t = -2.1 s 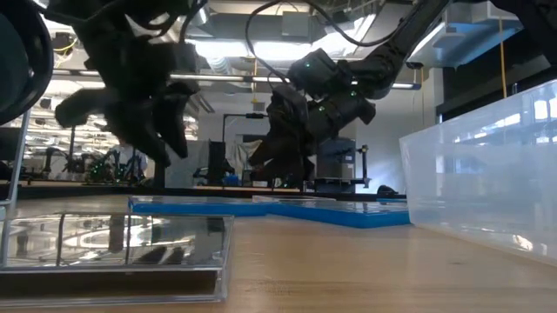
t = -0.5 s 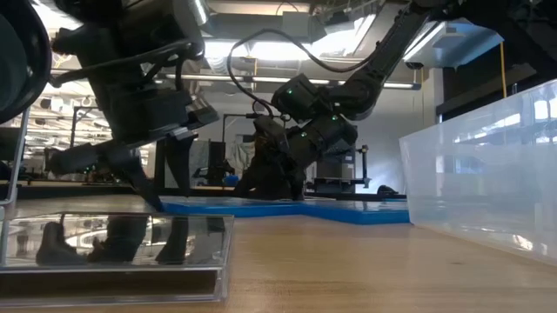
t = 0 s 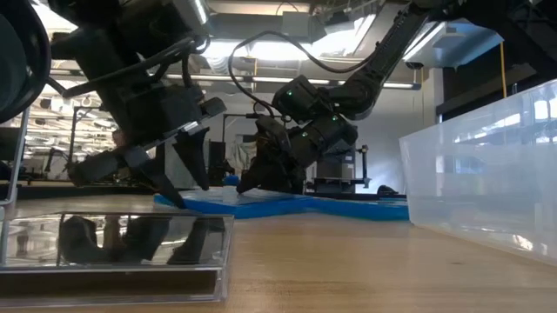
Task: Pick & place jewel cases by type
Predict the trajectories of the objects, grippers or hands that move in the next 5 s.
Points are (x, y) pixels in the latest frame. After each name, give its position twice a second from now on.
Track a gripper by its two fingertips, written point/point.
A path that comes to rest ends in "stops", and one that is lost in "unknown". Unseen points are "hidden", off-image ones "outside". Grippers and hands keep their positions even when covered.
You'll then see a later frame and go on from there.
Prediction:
blue plastic disc case: (233, 202) (248, 182) (251, 176) (251, 172) (250, 160) (282, 128) (352, 90) hidden hidden hidden hidden
robot's left gripper: (212, 186)/(193, 202) (212, 185)/(199, 197) (210, 186)/(200, 194) (214, 167)/(205, 176) (195, 175)/(185, 183) (209, 108)/(207, 112) (220, 78)/(221, 77) (220, 83)/(222, 84) (218, 90)/(221, 91) stops
robot's right gripper: (237, 197)/(245, 211) (236, 179)/(238, 197) (237, 176)/(238, 183) (240, 168)/(240, 171) (239, 166)/(240, 169) (265, 123)/(266, 125) (334, 84)/(335, 86) (460, 49)/(462, 52) outside outside outside

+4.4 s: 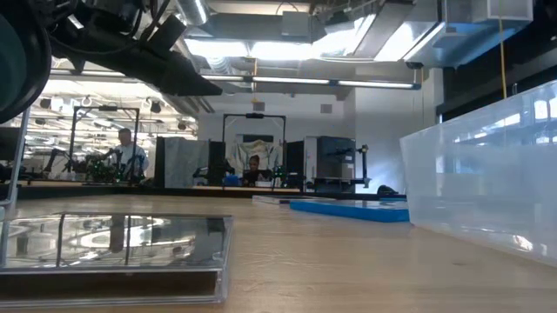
robot's left gripper: (220, 91)/(222, 92) (221, 91)/(223, 92) (221, 91)/(223, 92) (221, 91)/(223, 92) (221, 90)/(223, 92) (221, 91)/(223, 92) (221, 91)/(223, 91) (222, 90)/(224, 89) (237, 93)/(240, 90) (259, 114)/(260, 114) (305, 167)/(301, 175)
robot's right gripper: outside outside outside outside outside outside (517, 72)/(530, 76) (477, 75)/(487, 76) (442, 93)/(449, 97) (394, 124)/(401, 135) (384, 164)/(391, 172)

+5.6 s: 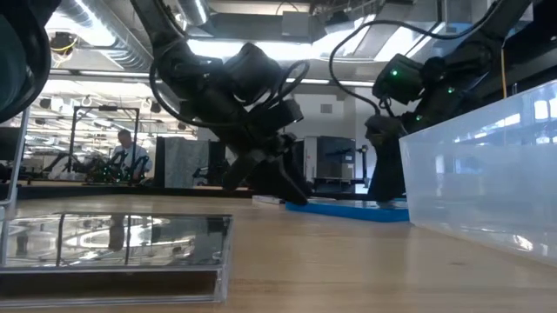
blue plastic disc case: (356, 210) (355, 210) (361, 211) (364, 210) (364, 207) (363, 204) (363, 194) (367, 177) (371, 172) (376, 167) (399, 135)
robot's left gripper: (309, 195)/(304, 204) (302, 202)/(297, 209) (310, 213)/(305, 219) (313, 212)/(309, 218) (313, 212)/(310, 218) (314, 212)/(310, 218) (316, 211)/(311, 218) (319, 202)/(317, 209) (318, 204)/(316, 211) (295, 182)/(290, 185) (284, 167)/(283, 167)
robot's right gripper: (371, 199)/(380, 207) (370, 201)/(380, 210) (377, 205)/(388, 216) (368, 193)/(377, 203) (365, 188)/(373, 198) (363, 184)/(369, 195) (354, 173)/(359, 185) (355, 162)/(359, 177) (363, 177)/(364, 181) (359, 173)/(359, 175) (359, 128)/(360, 130)

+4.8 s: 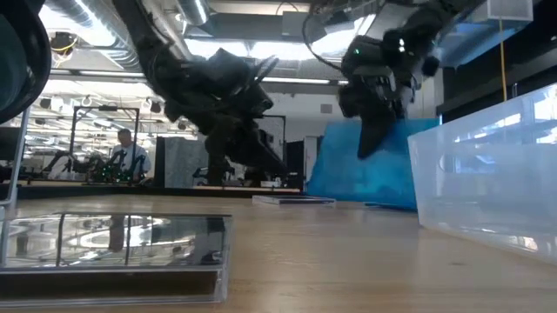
blue plastic disc case: (379, 163) (427, 92) (507, 71) (547, 77) hidden hidden hidden hidden hidden hidden hidden
robot's right gripper: (361, 155)/(361, 157) (390, 94)/(391, 96) (523, 50)/(526, 53) outside outside outside outside outside (486, 67)/(499, 74) (425, 86)/(430, 95) (386, 102)/(385, 114)

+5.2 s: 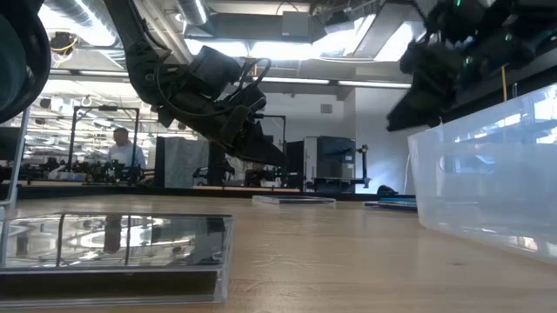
clear jewel case with dark insert: (411, 206) (411, 206) (411, 206) (411, 206) (409, 206) (383, 206) (350, 207) (340, 207) stops
robot's left gripper: (287, 164)/(288, 162) (287, 164)/(288, 162) (287, 164)/(288, 162) (287, 164)/(288, 161) (289, 163)/(290, 160) (289, 163)/(290, 161) (289, 164)/(289, 162) (280, 178)/(280, 176) (279, 178)/(279, 177) (278, 182)/(278, 177) (272, 202)/(273, 201)
robot's right gripper: (388, 123)/(388, 133) (426, 175)/(432, 180) (434, 163)/(440, 167) (468, 168)/(470, 169) (453, 201)/(451, 198) (417, 208)/(415, 205) (377, 215)/(375, 213) (359, 172)/(357, 174) (386, 171)/(380, 172) (399, 197)/(394, 198) (402, 201)/(396, 201)

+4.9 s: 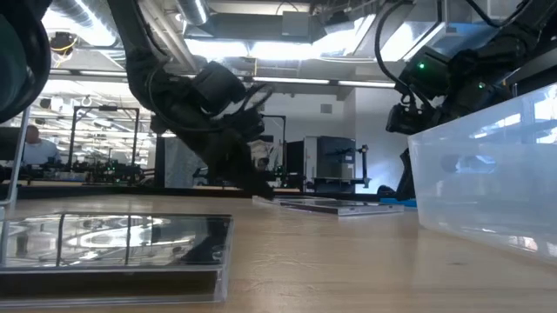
robot's left gripper: (273, 199)/(273, 196) (274, 205)/(274, 206) (277, 202)/(278, 203) (277, 204)/(277, 205) (278, 203)/(277, 204) (279, 203)/(278, 205) (282, 206)/(283, 208) (290, 215)/(291, 217) stops
robot's right gripper: (402, 201)/(396, 201) (399, 199)/(398, 202) (400, 200)/(396, 201) (397, 200)/(395, 200) (397, 200)/(395, 200) (402, 211)/(399, 210) (396, 213)/(392, 212) (392, 207)/(388, 214) (397, 209)/(390, 215) (402, 216)/(387, 213) (394, 211)/(379, 208)

